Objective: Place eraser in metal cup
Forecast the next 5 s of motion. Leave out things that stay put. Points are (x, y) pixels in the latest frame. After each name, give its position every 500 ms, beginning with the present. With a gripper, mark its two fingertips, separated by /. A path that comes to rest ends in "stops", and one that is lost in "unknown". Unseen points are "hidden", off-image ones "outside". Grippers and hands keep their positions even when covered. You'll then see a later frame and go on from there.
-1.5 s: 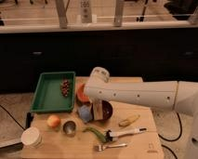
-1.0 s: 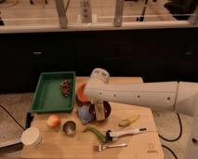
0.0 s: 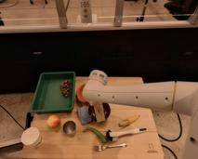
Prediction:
wooden-backed eraser: (99, 112) (99, 113) (99, 114) (99, 115) (98, 116) (98, 117) (97, 118) (96, 119) (92, 120) (87, 121) (83, 122)
dark brown bowl: (100, 112) (99, 112) (99, 113) (99, 113) (99, 114) (99, 115) (99, 116) (99, 117) (99, 119) (98, 121) (95, 123)
green chili pepper: (97, 133) (97, 133) (97, 133) (97, 133) (97, 133) (97, 133) (97, 133) (97, 133) (97, 134) (96, 136) (94, 138)
robot's right gripper: (98, 102)/(95, 105) (99, 102)/(93, 107) (98, 103)/(93, 107) (97, 105)/(93, 108) (95, 106)/(92, 109) (94, 108)/(92, 110) (93, 109)/(91, 112) (91, 111)/(89, 113) (85, 112)/(84, 113) (81, 113)/(80, 114) (76, 114)/(76, 116)

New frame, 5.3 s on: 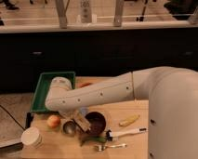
wooden-backed eraser: (81, 122) (79, 123) (79, 124) (79, 125) (80, 126) (80, 126) (78, 126) (75, 125) (71, 125) (70, 125) (69, 125)
dark brown bowl: (94, 124) (93, 125) (92, 125) (91, 125) (90, 125) stops
robot's right gripper: (74, 115)/(73, 117) (72, 117)/(72, 119) (72, 119)/(71, 120) (71, 120)/(70, 122) (72, 121)/(71, 122) (72, 121)/(71, 123) (69, 120)/(69, 122) (67, 120)/(66, 121) (64, 120)/(63, 121) (64, 116)/(59, 125) (69, 111)/(56, 132)

